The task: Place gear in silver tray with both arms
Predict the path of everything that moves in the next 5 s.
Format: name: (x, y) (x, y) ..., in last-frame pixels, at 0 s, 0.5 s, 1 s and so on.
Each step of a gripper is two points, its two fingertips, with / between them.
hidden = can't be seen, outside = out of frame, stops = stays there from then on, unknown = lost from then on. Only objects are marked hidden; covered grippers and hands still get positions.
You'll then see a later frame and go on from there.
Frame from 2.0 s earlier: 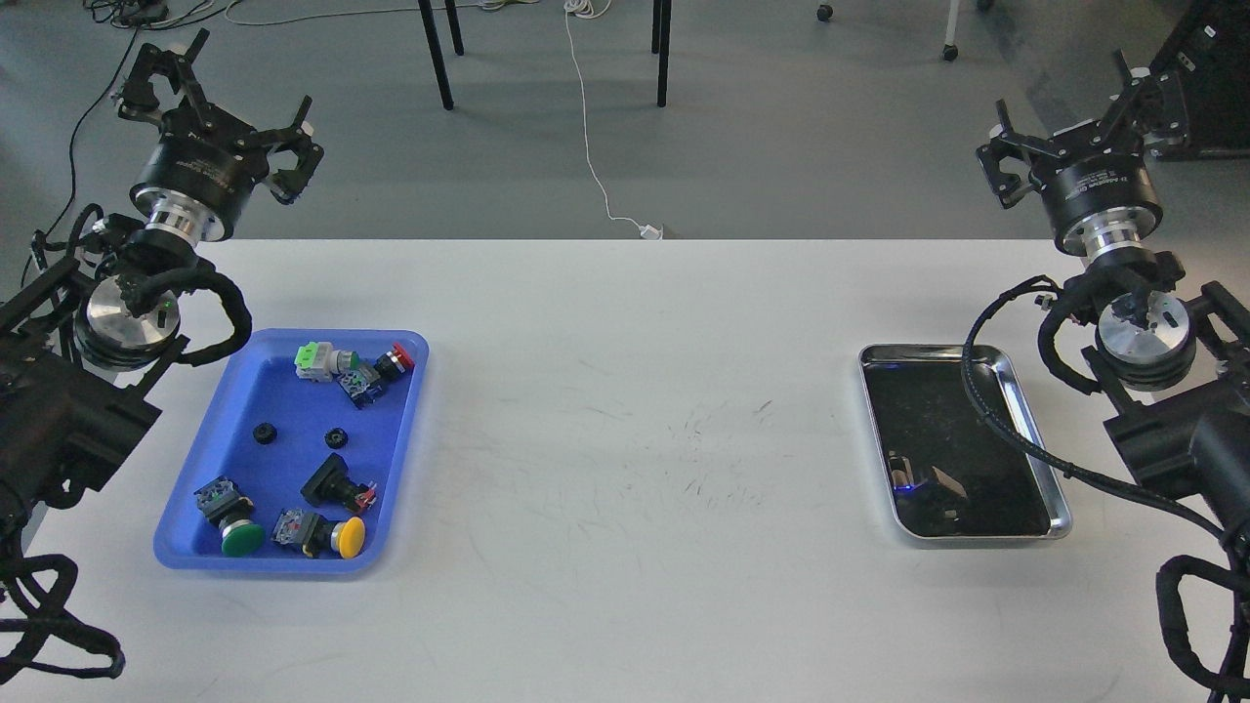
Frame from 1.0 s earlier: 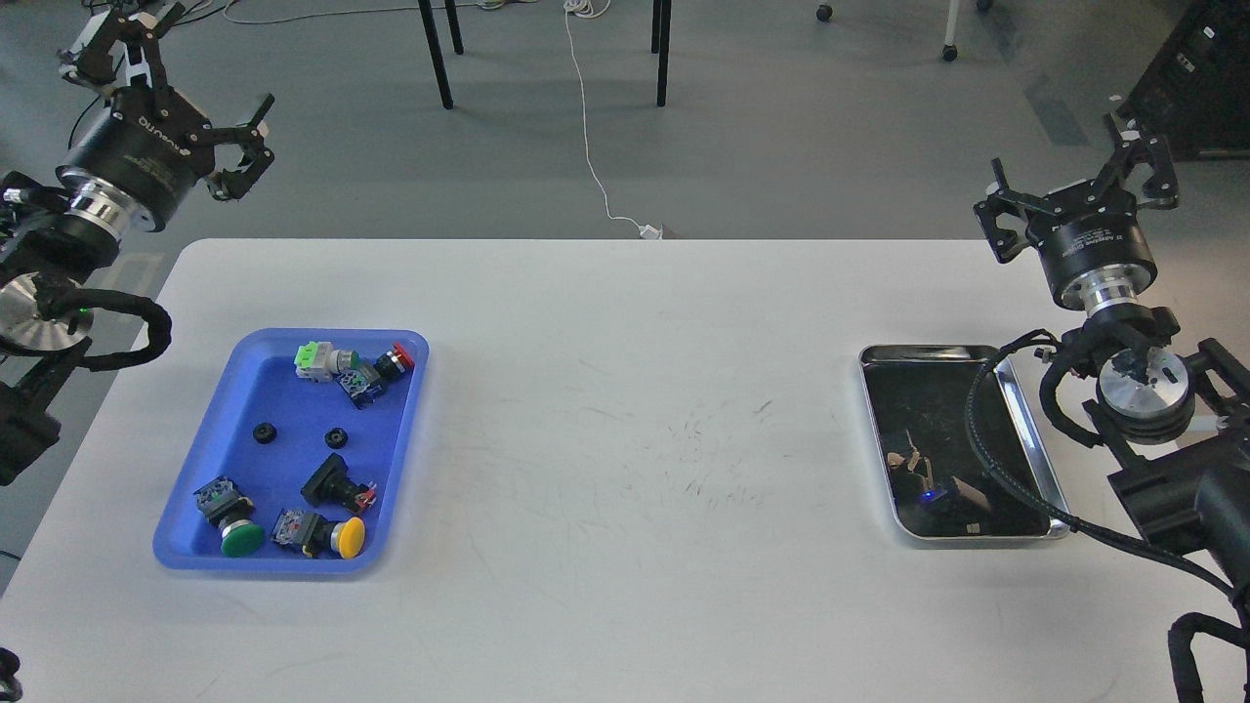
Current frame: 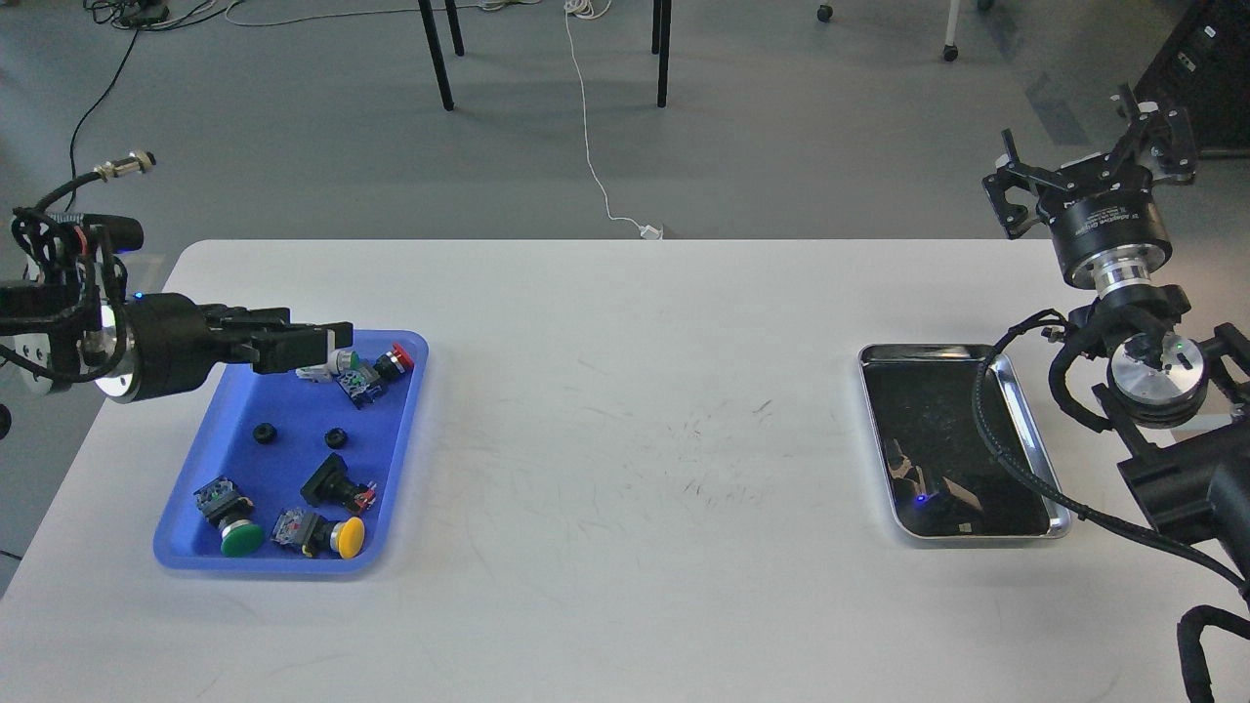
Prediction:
small black gear: (264, 432) (264, 432) (264, 432) (267, 433) (322, 360) (562, 321) (755, 446) (755, 489) (740, 508) stops
robot's left gripper: (345, 332)/(288, 320) (307, 415)/(258, 388) (286, 446)/(247, 427) (280, 437)/(266, 430) (272, 377)/(260, 372) (563, 307)/(555, 297) (771, 450)/(763, 438) (770, 493)/(764, 479) (755, 527)/(736, 488) (840, 407)/(776, 366) outside/(510, 88)
robot's right gripper: (1121, 87)/(1013, 129) (1111, 81)/(1004, 123) (1111, 80)/(1004, 123) (1114, 76)/(1006, 119) (1117, 72)/(1008, 116) outside/(1026, 56) outside outside outside outside outside

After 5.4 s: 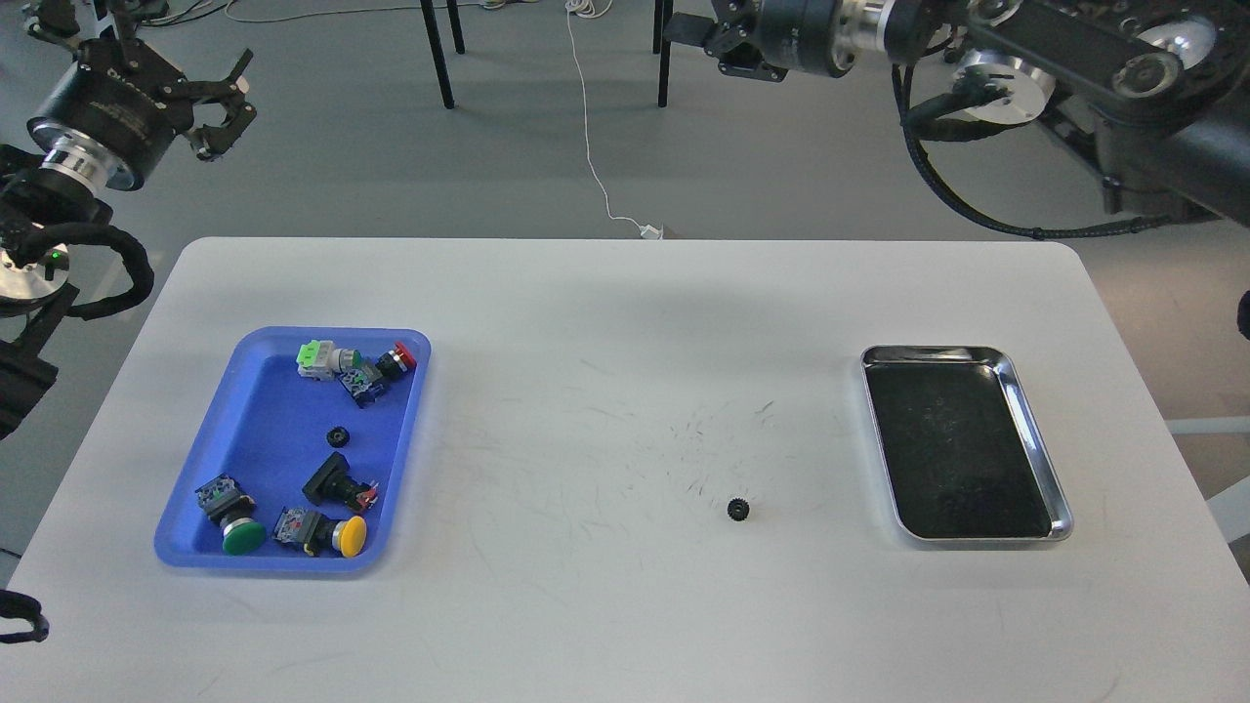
small black gear: (736, 510) hidden hidden hidden hidden (742, 497) (820, 408) hidden hidden (963, 476) (963, 476)
robot's left gripper: outside/(241, 52) outside/(149, 28) outside/(145, 23) outside/(143, 21) outside/(134, 23) outside/(132, 30) outside/(128, 28) outside/(128, 27) outside/(134, 29) outside/(153, 20) outside/(212, 42)
robot's right gripper: outside/(669, 24) (585, 351)/(645, 308) (697, 522)/(726, 461) (731, 526)/(749, 481) (737, 523)/(747, 497) (741, 509)/(743, 503) (790, 397)/(793, 391) (982, 419)/(985, 413) (995, 492)/(1009, 472) (954, 483)/(984, 441) (837, 177)/(890, 187)

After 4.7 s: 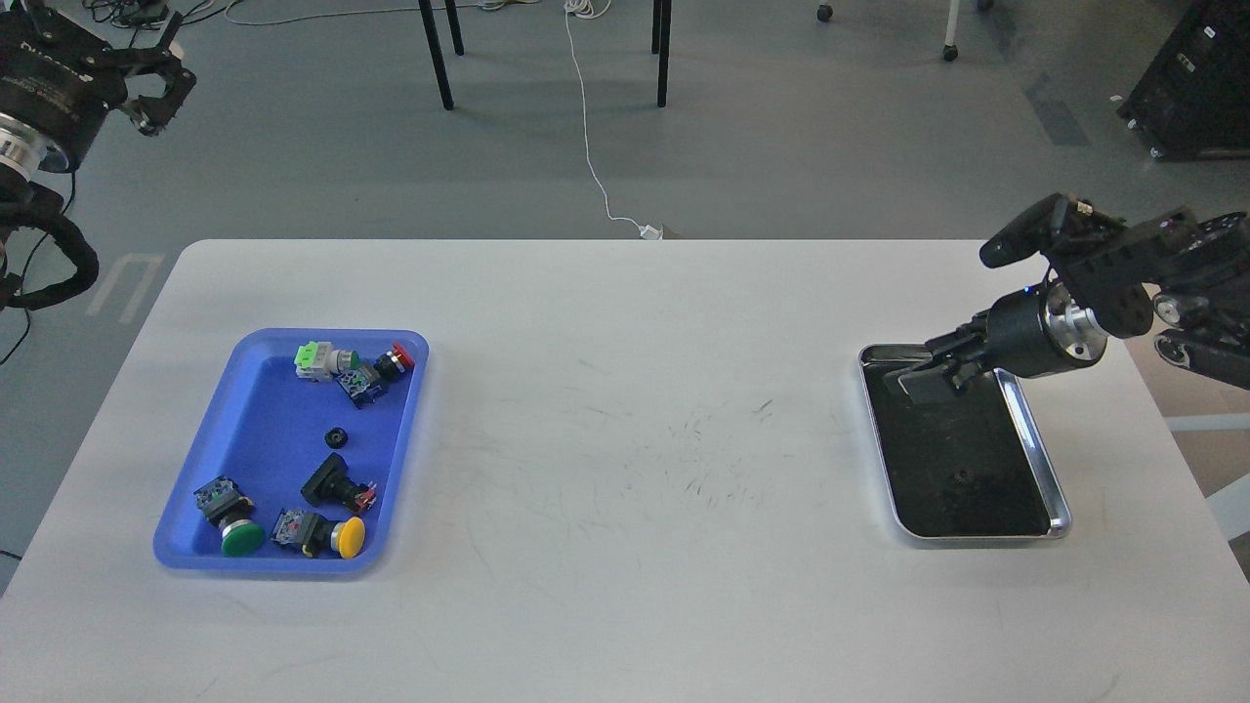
small black gear: (336, 437) (336, 437) (336, 437) (336, 437) hidden hidden (336, 438) (343, 435) (383, 375) hidden hidden
robot's left gripper: outside/(167, 17) outside/(252, 76) (368, 226)/(319, 260) (345, 379)/(290, 356) (354, 423)/(315, 401) (346, 436)/(310, 415) (351, 441)/(316, 420) (337, 445)/(326, 439) (400, 334)/(390, 327) (671, 398)/(662, 388) (742, 483)/(732, 471)
robot's right gripper: (898, 398)/(944, 355) (849, 25)/(879, 78) outside (1080, 130)/(976, 178) (1090, 153)/(985, 198) (1076, 149)/(972, 194) (1072, 136)/(966, 183) (1080, 136)/(974, 183) (1111, 123)/(1000, 172) (1165, 109)/(1050, 164) outside/(939, 36)

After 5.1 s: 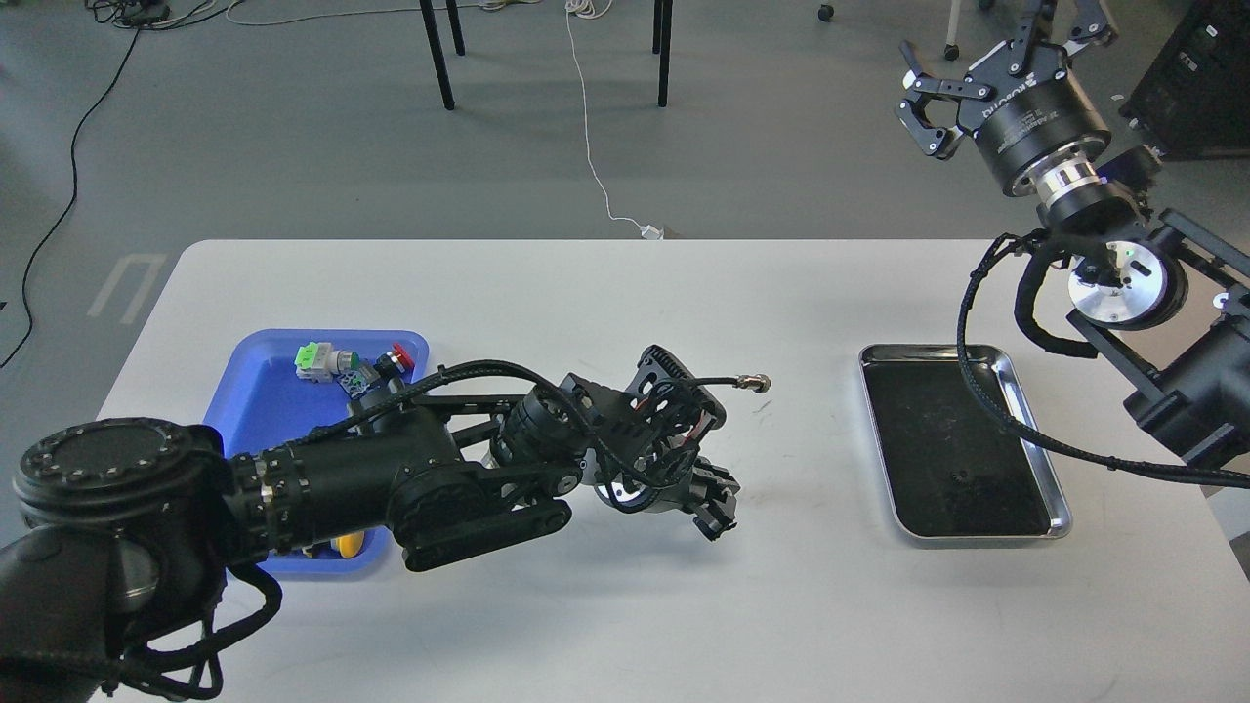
small black gear: hidden hidden (721, 488) (721, 488) (721, 488) (721, 488) (721, 488) (721, 488) (721, 486) (762, 441) (864, 380)
robot's left gripper: (738, 493)/(724, 477) (758, 432)/(712, 402) (614, 178)/(586, 245) (319, 36)/(387, 118) (215, 33)/(305, 105) (192, 34)/(285, 106) (193, 34)/(286, 107) (188, 34)/(280, 107) (175, 31)/(269, 105) (150, 24)/(246, 99) (148, 7)/(246, 86)
robot's right gripper: outside/(909, 39) outside/(918, 69) outside/(911, 65) (691, 195)/(746, 215) (638, 454)/(678, 392) (707, 500)/(729, 435) (724, 502)/(740, 458) (714, 502)/(730, 461) (716, 489)/(719, 481) (704, 440)/(707, 433) (923, 364)/(927, 355)

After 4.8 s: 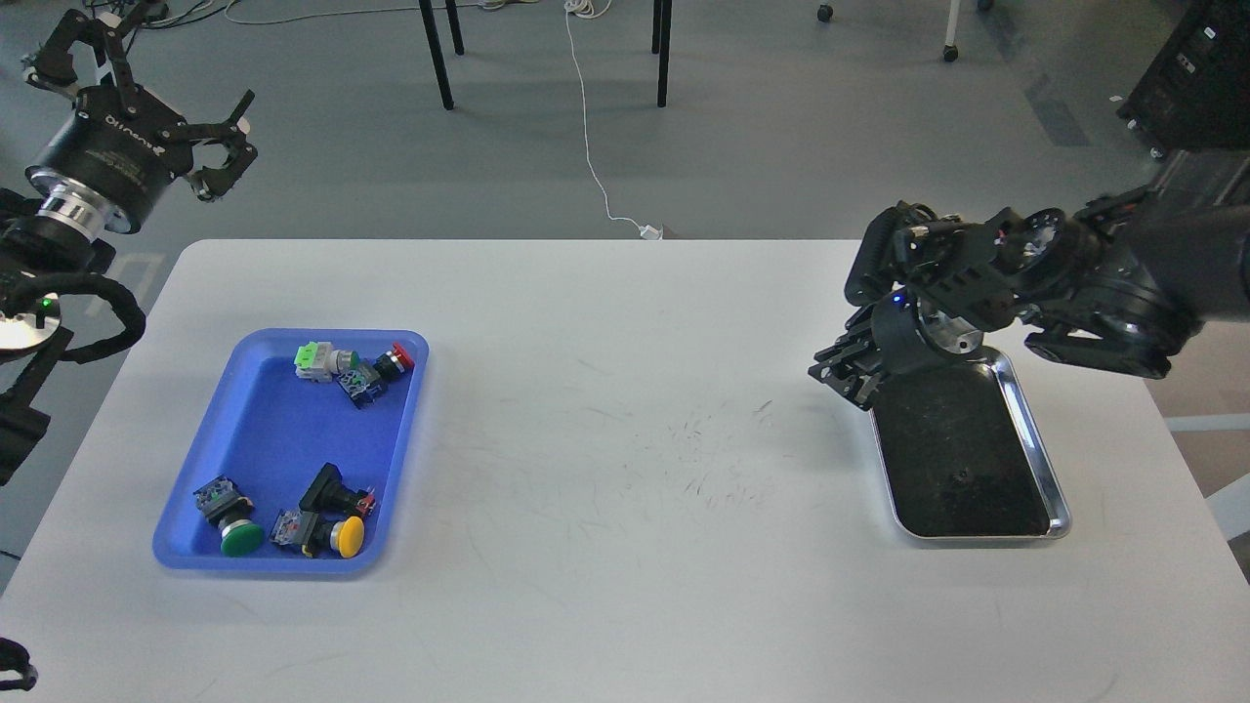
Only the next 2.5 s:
small black gear: (830, 373) (920, 392) (975, 402) stops
robot's left gripper: (144, 14)/(241, 92) (157, 17)/(252, 95) (156, 16)/(252, 95) (150, 6)/(247, 86) (210, 4)/(303, 81) (260, 11)/(351, 80)
robot's right gripper: (820, 377)/(824, 368) (966, 380)/(974, 361) (942, 424)/(963, 376) (787, 246)/(843, 209) outside outside

